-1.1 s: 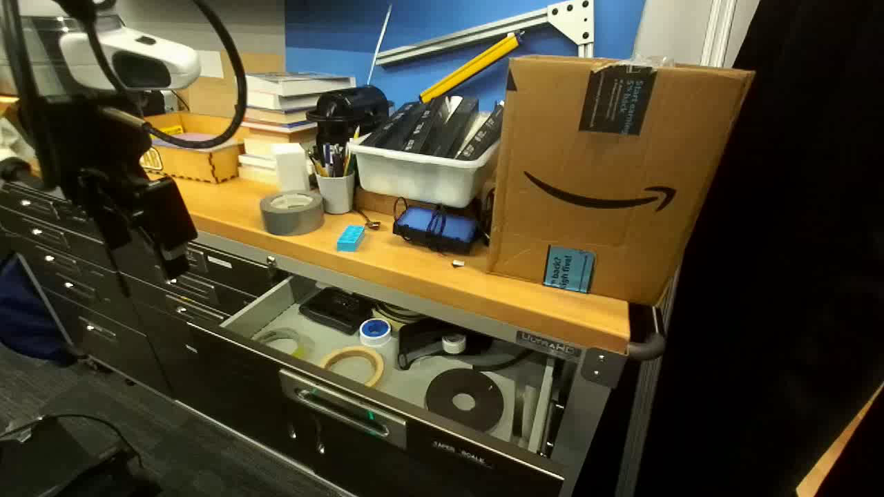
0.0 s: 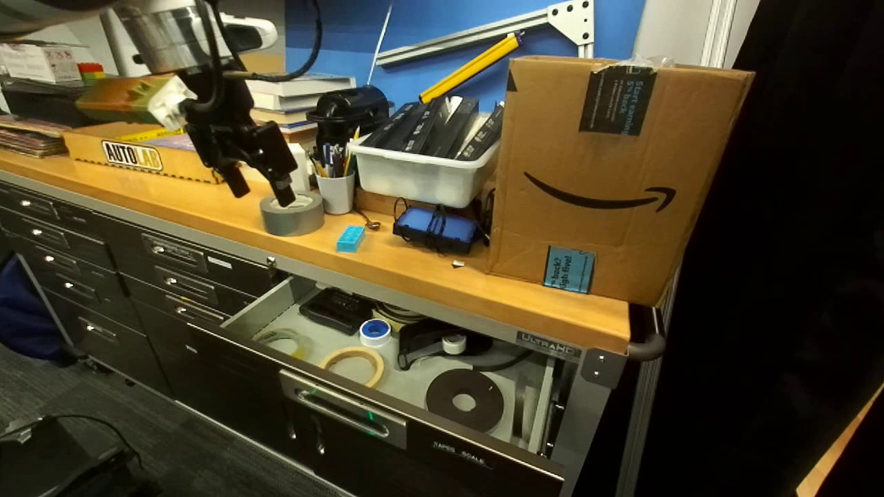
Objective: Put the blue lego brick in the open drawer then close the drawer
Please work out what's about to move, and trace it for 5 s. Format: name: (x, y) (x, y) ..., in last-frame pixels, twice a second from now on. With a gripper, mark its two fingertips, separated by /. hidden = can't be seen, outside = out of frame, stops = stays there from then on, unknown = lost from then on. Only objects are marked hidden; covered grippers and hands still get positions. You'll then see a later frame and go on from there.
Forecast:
blue lego brick: (351, 239) (351, 239) (351, 239) (339, 263) (328, 288) (321, 318) (329, 360) (329, 360) (329, 360) hidden hidden
black drawer with metal handle: (389, 378) (389, 378) (389, 378) (389, 378) (389, 378) (389, 378) (389, 378) (389, 378) (391, 375) (406, 352) (411, 340)
gripper: (288, 203)/(246, 195) (331, 219)/(292, 212) (357, 236)/(320, 227) (363, 248)/(340, 242) (351, 261)/(335, 260) (326, 316)/(304, 311) (303, 360)/(251, 344) (243, 436)/(183, 420) (264, 397)/(226, 383) (323, 343)/(297, 323) (346, 332)/(328, 309)

